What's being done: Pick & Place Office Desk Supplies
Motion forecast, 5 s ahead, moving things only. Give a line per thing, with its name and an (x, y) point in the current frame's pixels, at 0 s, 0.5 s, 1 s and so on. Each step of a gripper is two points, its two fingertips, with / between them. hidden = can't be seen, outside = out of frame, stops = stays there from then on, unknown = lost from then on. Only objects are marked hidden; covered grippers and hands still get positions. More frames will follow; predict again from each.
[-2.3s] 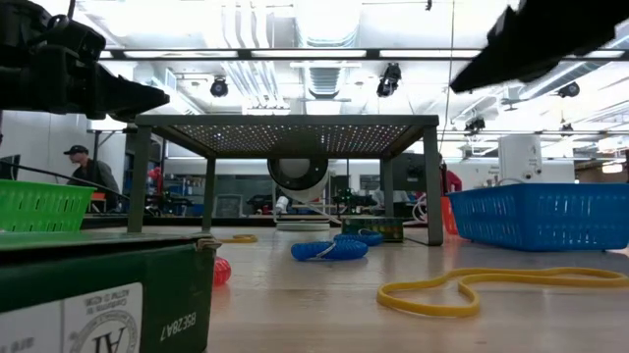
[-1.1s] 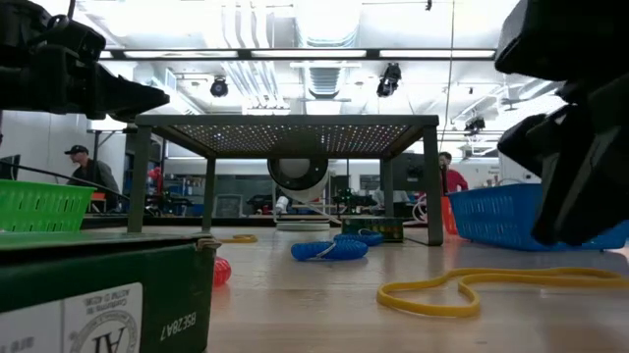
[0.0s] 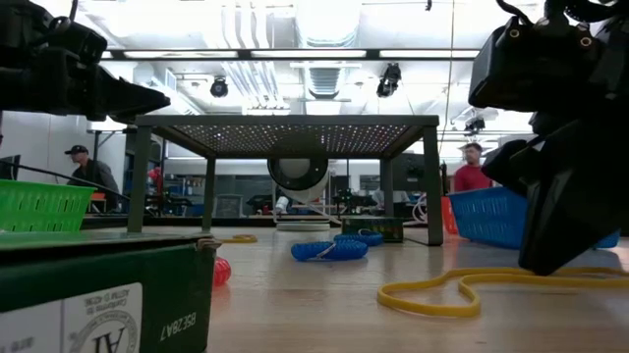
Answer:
yellow rubber band: (501, 287) (501, 287) (486, 251) (473, 188) (467, 132) (489, 108) (507, 100) (517, 121) (516, 147) (502, 176) hidden
robot's right gripper: (546, 281)/(545, 281) (531, 264)/(531, 264) (498, 185)/(498, 185) (464, 94)/(464, 94) (467, 48)/(467, 48) (505, 54)/(505, 54) (504, 45)/(504, 45) (507, 62)/(507, 62) (512, 100)/(512, 100) (503, 139)/(503, 139) (491, 178)/(491, 178)

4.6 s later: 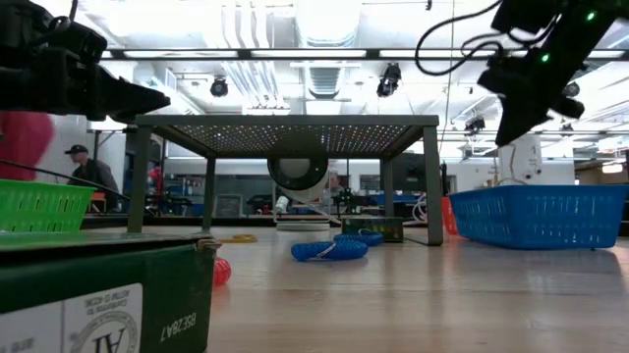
robot's right gripper: (498, 146)/(498, 146) (490, 185)/(490, 185) (483, 209)/(483, 209) (476, 209)/(476, 209) (473, 209)/(480, 210) (472, 209)/(483, 210) (463, 189)/(475, 192) (455, 151)/(465, 156) (443, 118)/(451, 123) (425, 74)/(430, 79) (418, 51)/(421, 54)

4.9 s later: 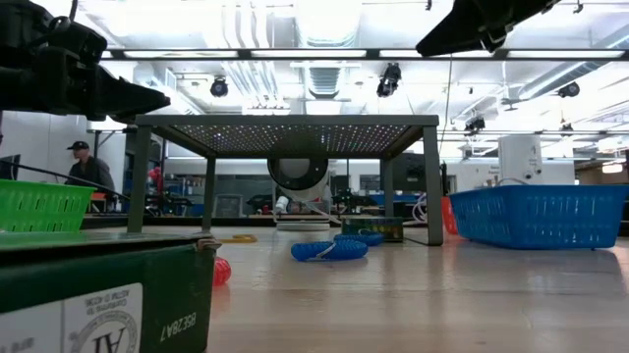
robot's left gripper: (169, 100)/(162, 97) (169, 100)/(162, 97) (169, 100)/(162, 97) (169, 100)/(162, 97) (169, 100)/(162, 97) (169, 100)/(162, 97) (169, 100)/(162, 97) (169, 104)/(162, 98) (181, 72)/(173, 65) (196, 30)/(192, 25) (203, 56)/(202, 51)
robot's right gripper: (417, 51)/(421, 54) (413, 12)/(415, 16) outside (471, 21)/(468, 23) stops

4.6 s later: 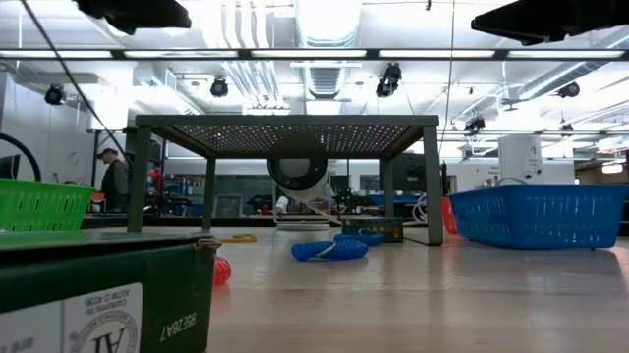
robot's left gripper: (192, 20)/(189, 14) (204, 65)/(204, 59) (214, 115)/(219, 110) (207, 176)/(222, 173) (206, 213)/(225, 210) (207, 199)/(228, 198) (197, 205)/(227, 204) (207, 216)/(233, 219) (206, 227)/(226, 230) (210, 240)/(229, 243) (206, 248)/(227, 250)

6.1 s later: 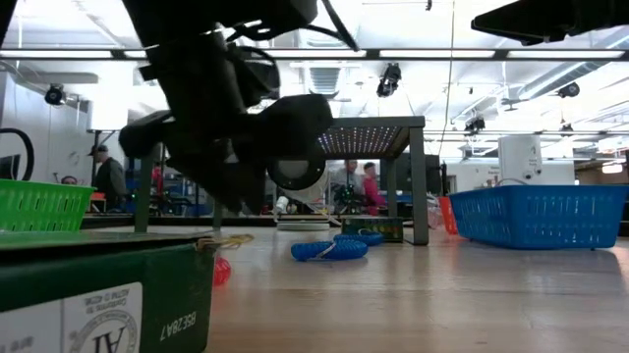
yellow rubber band: (226, 241) (226, 241) (226, 241) (232, 236) (243, 224) (261, 187) (282, 118) (307, 69) (333, 38) (359, 33) (385, 29)
robot's left gripper: (239, 211)/(259, 213) (211, 233)/(229, 237) (209, 242)/(227, 246) (217, 244)/(217, 244) (232, 216)/(232, 216) (264, 137)/(265, 137) (279, 66)/(279, 66) (303, 6)/(303, 6) outside outside outside

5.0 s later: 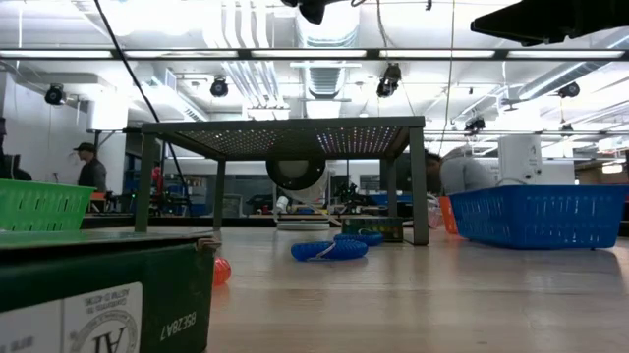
robot's right gripper: (473, 25)/(470, 27) (471, 13)/(469, 20) (455, 8)/(453, 19) (416, 22)/(416, 32) (371, 15)/(374, 25) (372, 20)/(374, 29) (375, 18)/(376, 27) (374, 17)/(376, 23) stops

